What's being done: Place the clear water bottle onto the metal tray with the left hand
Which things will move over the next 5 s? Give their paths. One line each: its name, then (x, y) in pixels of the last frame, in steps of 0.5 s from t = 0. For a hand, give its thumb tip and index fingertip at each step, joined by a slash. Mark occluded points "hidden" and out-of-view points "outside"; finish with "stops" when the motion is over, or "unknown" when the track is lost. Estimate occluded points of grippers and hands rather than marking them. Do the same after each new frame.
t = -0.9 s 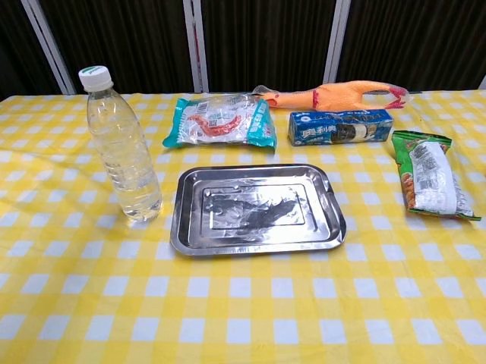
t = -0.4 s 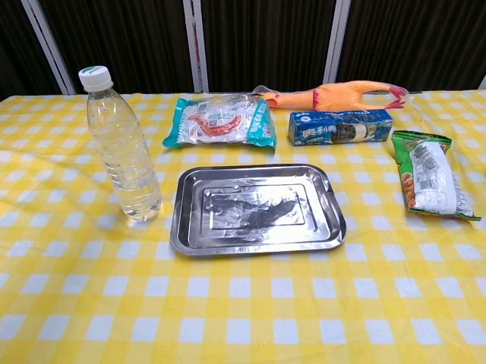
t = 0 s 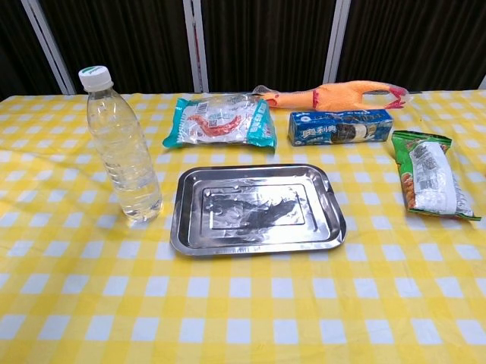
clear water bottle: (124, 150) (124, 150) (124, 150) (124, 150) (133, 150) (132, 142) (168, 122) (224, 84) (201, 109) (195, 102) (207, 53)
left robot hand: outside outside (63, 173)/(56, 96) (116, 188)/(107, 116) (149, 186)/(146, 137) (152, 173)/(153, 140) (190, 153)/(191, 125) (248, 112)/(246, 84) (224, 135)/(221, 109) (218, 127)/(216, 101) (236, 79)/(234, 48)

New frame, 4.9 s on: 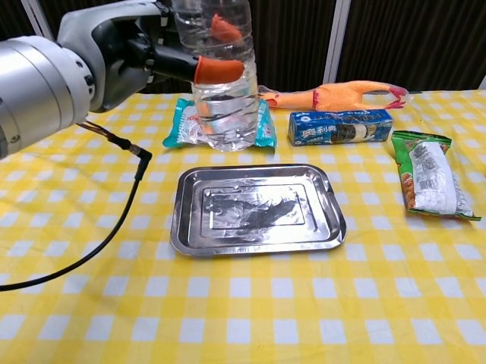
clear water bottle: (214, 44) (180, 87) (195, 84) (175, 81) (132, 87) (172, 93) (77, 75) (217, 90) (234, 115) (248, 138) (246, 151)
left robot hand: (244, 68)/(241, 37) (203, 120)/(204, 93) (218, 115)/(217, 87) (198, 113)/(198, 85) (156, 120)/(160, 92) (195, 126)/(197, 97) (103, 106)/(106, 76) (239, 124)/(235, 93) (254, 148)/(248, 119) (265, 172)/(257, 138) (264, 198)/(251, 131)

